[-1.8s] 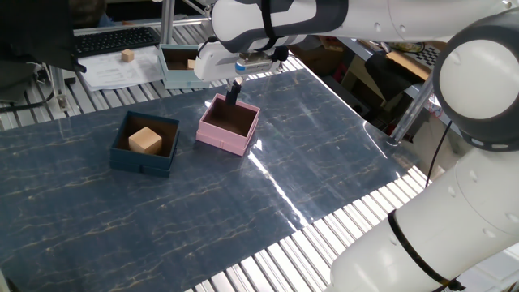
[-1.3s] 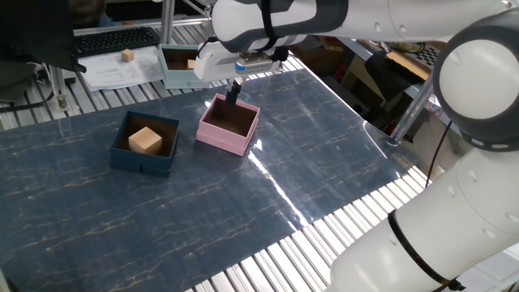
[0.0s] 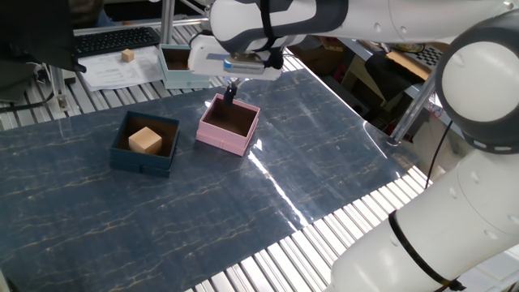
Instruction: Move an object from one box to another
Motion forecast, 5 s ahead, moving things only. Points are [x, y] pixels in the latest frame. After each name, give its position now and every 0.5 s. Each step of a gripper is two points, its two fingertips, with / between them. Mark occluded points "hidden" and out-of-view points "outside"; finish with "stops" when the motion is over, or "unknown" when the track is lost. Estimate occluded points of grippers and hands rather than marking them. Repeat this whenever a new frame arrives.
robot gripper: [225, 105]/[230, 105] [216, 108]/[220, 109] [202, 110]/[206, 110] [194, 110]/[198, 111] [192, 110]/[196, 110] [191, 109]/[195, 110] [183, 114]/[187, 115] [174, 120]/[178, 121] [166, 126]/[170, 127] [160, 130]/[164, 131] [155, 131]/[159, 133]

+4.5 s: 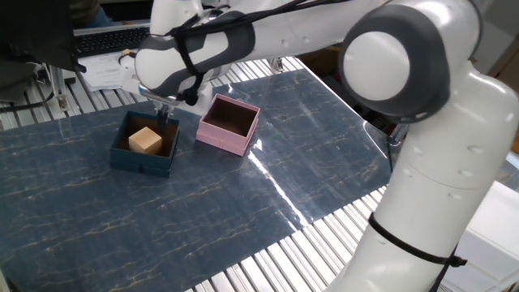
robot gripper: [160, 130]/[164, 131] [155, 131]/[159, 133] [147, 131]/[152, 132] [145, 132]/[149, 134] [144, 134]/[148, 135] [140, 132]/[153, 138] [132, 130]/[161, 141] [131, 130]/[162, 143] [131, 133]/[162, 146] [131, 135]/[162, 148] [130, 137]/[161, 150]

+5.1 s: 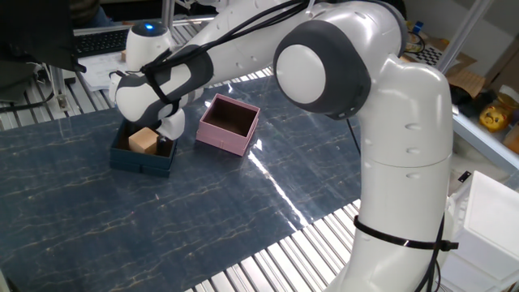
large wooden cube: [144, 142] [144, 142] [144, 142] [144, 144] [143, 144] [142, 139] [139, 129] [140, 121] [148, 113] [160, 107] [171, 105]
robot gripper: [130, 138]/[161, 151] [130, 140]/[161, 153] [130, 140]/[161, 152] [135, 142]/[153, 151] [134, 142]/[153, 151] [132, 136]/[153, 145] [127, 123]/[151, 132] [126, 115]/[152, 122] [134, 108]/[162, 113] [146, 103]/[174, 106] [157, 101]/[185, 102]

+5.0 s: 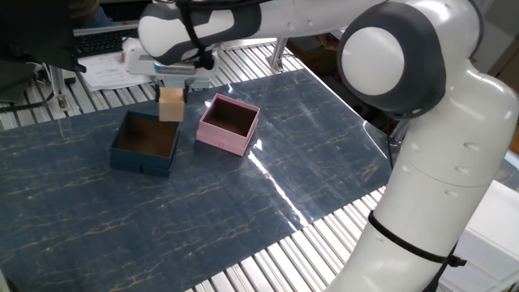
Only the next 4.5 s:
large wooden cube: [171, 105] [184, 104] [193, 104] [198, 105] [200, 106] [200, 106] [211, 104] [225, 101] [232, 103] [234, 107]
robot gripper: [157, 101]/[185, 102] [171, 102]/[197, 101] [181, 103]/[206, 101] [185, 104]/[210, 101] [188, 105]/[213, 102] [188, 105]/[213, 102] [199, 101]/[223, 100] [214, 99]/[238, 98] [222, 101]/[244, 98] [224, 105]/[246, 102]

